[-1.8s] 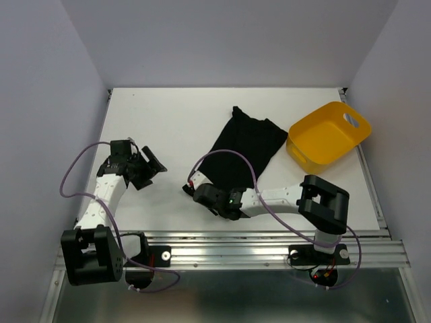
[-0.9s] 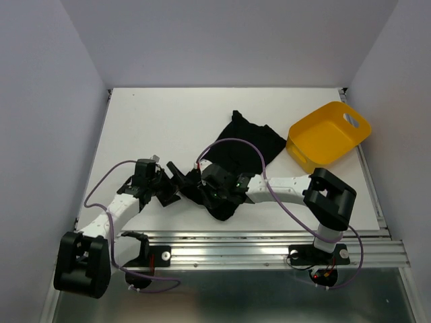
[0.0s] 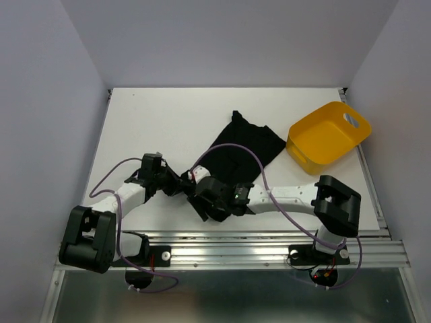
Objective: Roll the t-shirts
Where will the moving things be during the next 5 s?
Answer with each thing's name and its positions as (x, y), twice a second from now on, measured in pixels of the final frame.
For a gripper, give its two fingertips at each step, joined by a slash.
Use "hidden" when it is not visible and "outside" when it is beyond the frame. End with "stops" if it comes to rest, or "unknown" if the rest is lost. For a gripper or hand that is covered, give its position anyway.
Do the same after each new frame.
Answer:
robot's left gripper: (189, 186)/(189, 186) (188, 184)/(188, 184) (188, 184)/(188, 184) (183, 183)/(191, 174) (178, 169)/(190, 160) (180, 168)/(185, 164) (186, 171)/(186, 171) (189, 171)/(189, 171) stops
robot's right gripper: (199, 209)/(213, 196) (203, 213)/(214, 198) (213, 203)/(216, 200) (213, 203)/(213, 203) (210, 198)/(210, 198) (210, 197)/(210, 197) (211, 199)/(211, 199) (213, 198)/(213, 198) (216, 194)/(220, 195) (223, 187)/(233, 186) (221, 186)/(223, 186)

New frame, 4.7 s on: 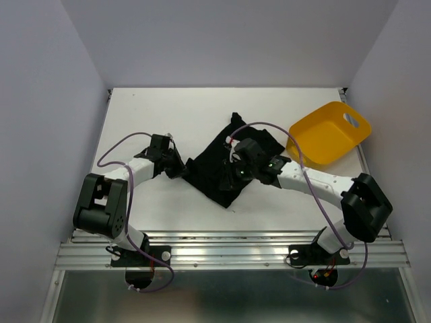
robot's left gripper: (190, 172)/(190, 172) (191, 171)/(191, 171) (192, 171)/(192, 171) (193, 168)/(193, 168) (195, 168)/(195, 168) (196, 168)/(196, 168) (196, 167)/(196, 167) (194, 163)/(194, 163) (179, 146)/(179, 146) (174, 172)/(180, 169) (174, 180)/(184, 173)
robot's right gripper: (220, 187)/(222, 187) (222, 182)/(232, 179) (222, 174)/(223, 173) (233, 193)/(233, 193) (234, 191)/(234, 191) (224, 189)/(224, 189) (227, 197)/(227, 197) (231, 199)/(231, 199) (211, 180)/(211, 180) (209, 185)/(210, 185) (209, 196)/(220, 188)

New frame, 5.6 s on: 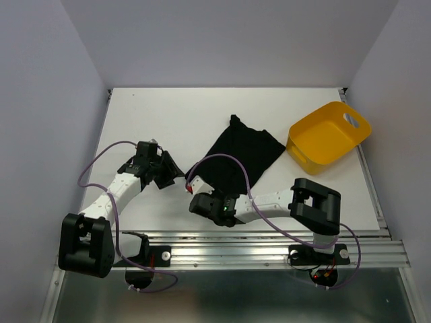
black t-shirt: (236, 161) (235, 163) (234, 164) (234, 166) (234, 166) (233, 166) (233, 166) (235, 163) (233, 167) stops
robot's left gripper: (174, 181)/(184, 174) (178, 188)/(192, 178) (184, 189)/(197, 179) (192, 183)/(199, 177) (195, 181)/(195, 181) (194, 180)/(194, 180) (194, 180)/(194, 180) (190, 173)/(198, 167) (187, 168)/(196, 161) (192, 168)/(193, 168) (194, 171)/(194, 171)
robot's right gripper: (217, 201)/(222, 195) (218, 198)/(218, 198) (214, 198)/(214, 198) (213, 198)/(213, 198) (210, 198)/(223, 188) (210, 209)/(221, 195) (214, 202)/(215, 201) (217, 195)/(218, 194) (214, 195)/(215, 194) (214, 199)/(215, 199) (217, 197)/(218, 197)

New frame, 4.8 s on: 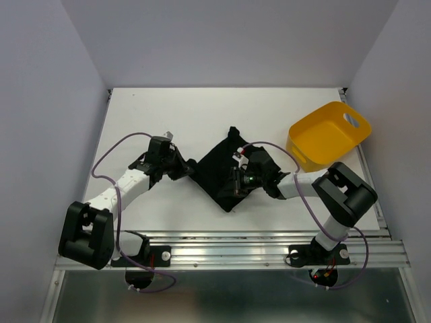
robot's left gripper: (194, 171)/(194, 171) (197, 172)/(197, 172) (201, 171)/(201, 171) (202, 172)/(202, 172) (202, 171)/(202, 171) (202, 169)/(202, 169) (199, 160)/(199, 160) (195, 164)/(195, 164) (187, 162)/(187, 162) (178, 182)/(192, 169) (189, 179)/(198, 166)
robot's right gripper: (216, 197)/(217, 197) (219, 196)/(220, 196) (223, 196)/(224, 196) (230, 178)/(237, 177) (220, 198)/(220, 198) (230, 194)/(230, 194) (231, 191)/(231, 191) (214, 177)/(214, 177) (216, 175)/(216, 175) (228, 174)/(228, 174) (230, 176)/(230, 176)

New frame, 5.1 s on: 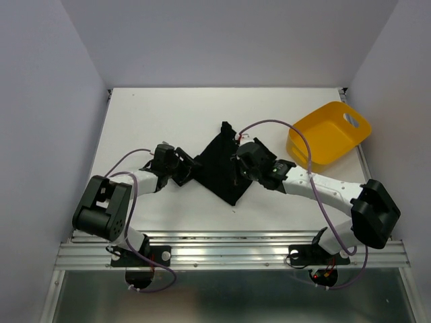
black t-shirt: (232, 164) (233, 165) (230, 168) (228, 169) (227, 168) (225, 169) (221, 173) (218, 175) stops
robot's left gripper: (193, 176)/(201, 165) (197, 173)/(197, 173) (194, 173)/(194, 173) (193, 173)/(193, 173) (191, 173)/(191, 173) (189, 173)/(190, 172) (177, 170)/(191, 159) (175, 169)/(188, 160) (183, 172)/(183, 172) (186, 175)/(186, 175) (188, 175)/(188, 175)
robot's right gripper: (231, 176)/(231, 176) (230, 184)/(234, 182) (216, 206)/(228, 192) (213, 205)/(225, 193) (221, 198)/(223, 195) (218, 197)/(220, 195) (212, 204)/(214, 202) (208, 201)/(209, 200) (208, 201)/(209, 201) (212, 200)/(213, 201) (214, 199)/(216, 200)

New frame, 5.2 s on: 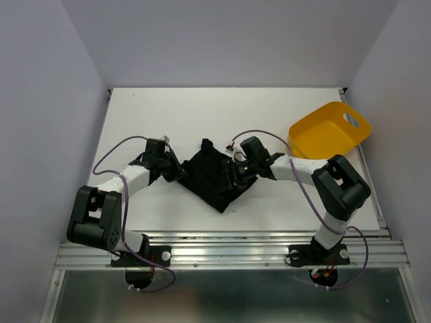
robot's left gripper: (188, 174)/(188, 174) (188, 174)/(188, 174) (188, 174)/(188, 174) (188, 168)/(189, 168) (189, 163)/(189, 163) (190, 164)/(190, 164) (189, 164)/(189, 164) (187, 158)/(187, 158) (190, 167)/(190, 167) (181, 146)/(181, 146) (171, 156)/(171, 156)
robot's right gripper: (215, 193)/(222, 193) (211, 197)/(218, 193) (214, 194)/(214, 194) (222, 190)/(222, 190) (220, 191)/(220, 191) (215, 187)/(215, 187) (201, 176)/(201, 176) (207, 170)/(207, 170) (227, 190)/(227, 190) (222, 181)/(230, 177) (212, 202)/(222, 191)

